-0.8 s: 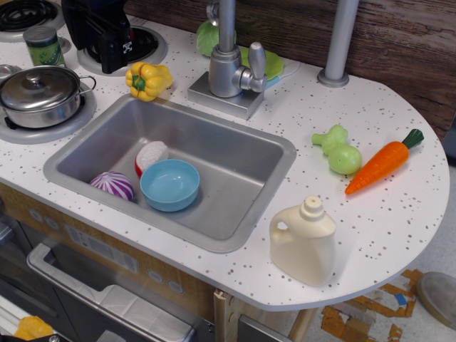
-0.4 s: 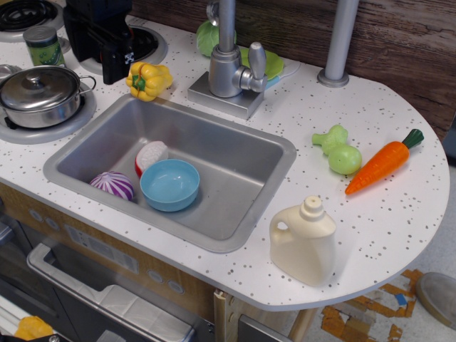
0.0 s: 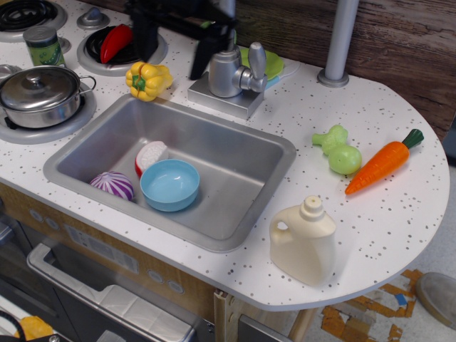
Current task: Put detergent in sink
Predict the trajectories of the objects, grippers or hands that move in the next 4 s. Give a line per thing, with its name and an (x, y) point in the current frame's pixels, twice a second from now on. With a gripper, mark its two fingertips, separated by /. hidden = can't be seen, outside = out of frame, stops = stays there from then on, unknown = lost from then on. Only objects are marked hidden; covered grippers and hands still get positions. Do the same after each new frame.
cream detergent bottle: (303, 243) (303, 243) (303, 243) (303, 243) (303, 243) (303, 243) (307, 242) (225, 159) (209, 158)
black robot gripper: (145, 59)/(195, 78) (233, 85)/(277, 84) (292, 128)/(331, 112) (311, 190)/(349, 164) (308, 218)/(348, 189) (299, 236)/(337, 206) (305, 242)/(334, 217) (212, 149)/(252, 138) (192, 147)/(229, 139)

